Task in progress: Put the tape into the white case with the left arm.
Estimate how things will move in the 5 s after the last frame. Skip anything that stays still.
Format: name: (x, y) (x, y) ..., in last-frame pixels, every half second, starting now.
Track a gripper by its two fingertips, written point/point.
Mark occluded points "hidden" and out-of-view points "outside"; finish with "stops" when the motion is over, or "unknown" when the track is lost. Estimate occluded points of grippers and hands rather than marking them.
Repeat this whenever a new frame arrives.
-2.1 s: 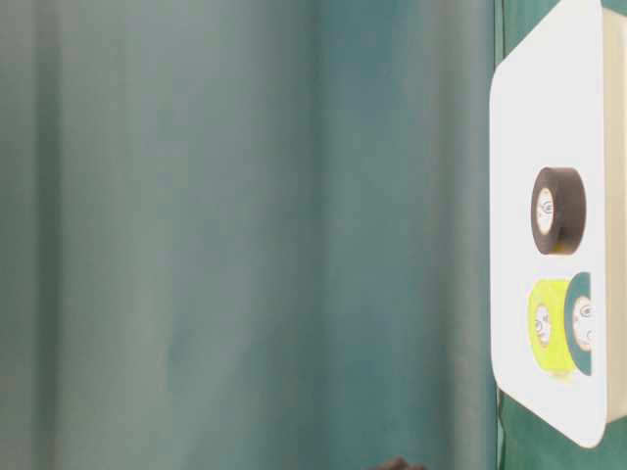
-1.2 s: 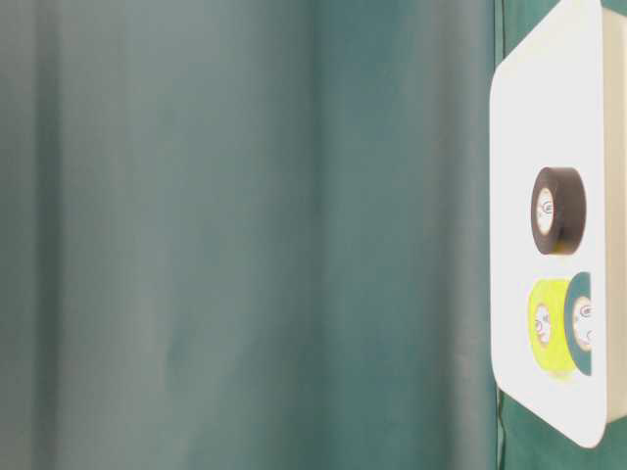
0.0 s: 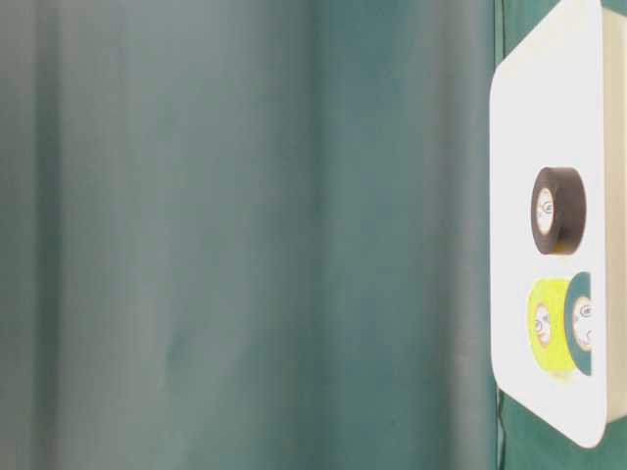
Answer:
robot's left gripper: outside outside outside (570, 367)/(617, 387) (599, 256)/outside outside outside outside outside outside (524, 207)/(531, 192)

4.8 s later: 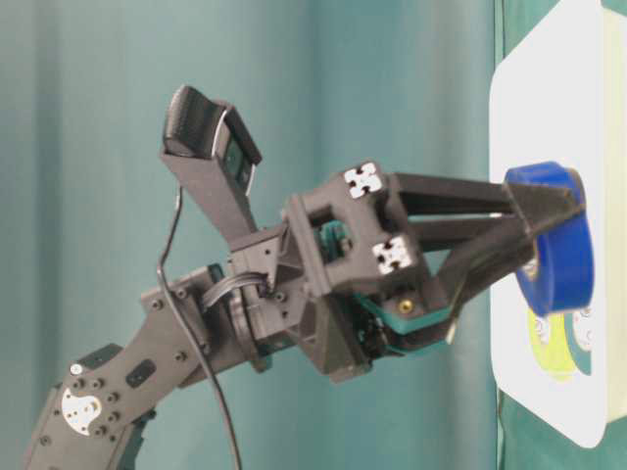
blue tape roll: (550, 238) (544, 224) (535, 209) (527, 195) (578, 187) (590, 186) stops
robot's left gripper: (545, 214)/(552, 196) (542, 202)/(551, 187) (531, 188)/(539, 175) (526, 177)/(534, 163) (528, 194)/(556, 148) (475, 236)/(494, 200) (430, 345)/(440, 331) (440, 456)/(451, 465) outside outside outside

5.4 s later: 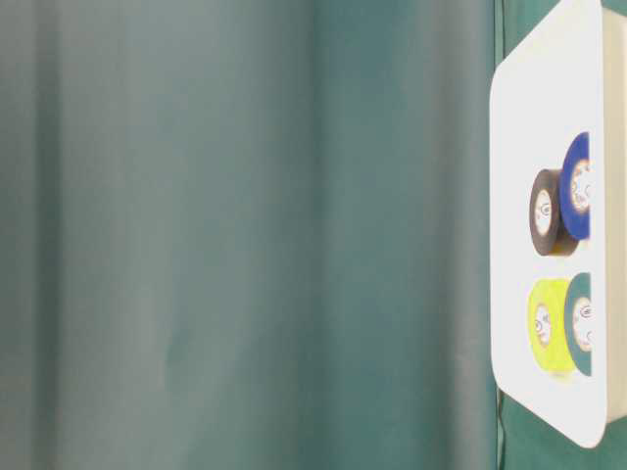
red tape roll: hidden hidden hidden hidden hidden hidden hidden hidden hidden (556, 164) (544, 134)
robot's left gripper: outside outside (552, 416)/outside outside outside outside outside outside outside (543, 181)/(559, 181) (498, 126)/(510, 120)

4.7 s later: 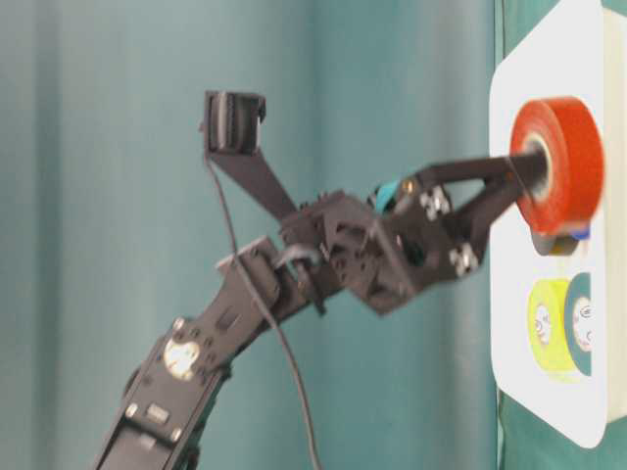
red tape roll: (556, 164) (537, 117) (551, 95) (572, 94) stops
robot's left gripper: (524, 156)/(539, 153) (498, 111)/(510, 105) (500, 100)/(518, 90) (501, 119)/(550, 94) (450, 172)/(494, 162) (429, 302)/(472, 320) (425, 453)/outside outside outside outside outside

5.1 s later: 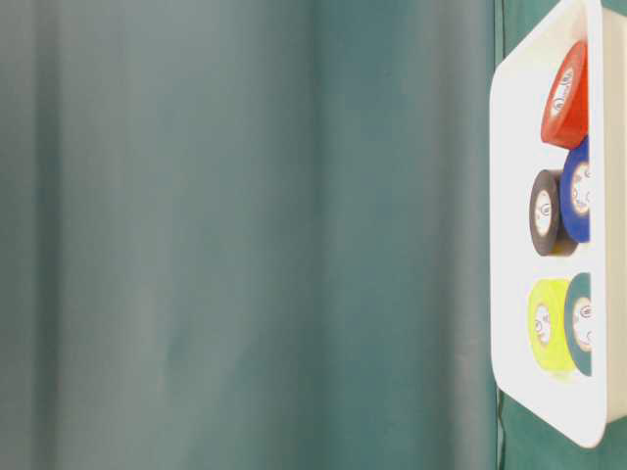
white tape roll: hidden hidden hidden hidden hidden hidden hidden (610, 420) (547, 298) (499, 221) (485, 179)
robot's left gripper: outside outside outside outside outside outside outside (580, 398)/(602, 416) (513, 284)/(526, 286) (475, 220)/(484, 215) (465, 183)/(474, 176)

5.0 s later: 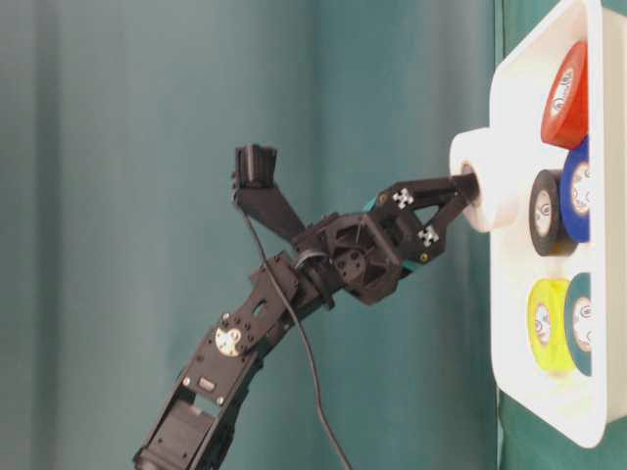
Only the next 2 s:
white tape roll: (484, 179) (516, 177) (530, 176) stops
robot's left gripper: (464, 184)/(473, 176) (461, 187)/(494, 160) (448, 219)/(479, 197) (424, 305)/(455, 299) (413, 398)/(449, 421)

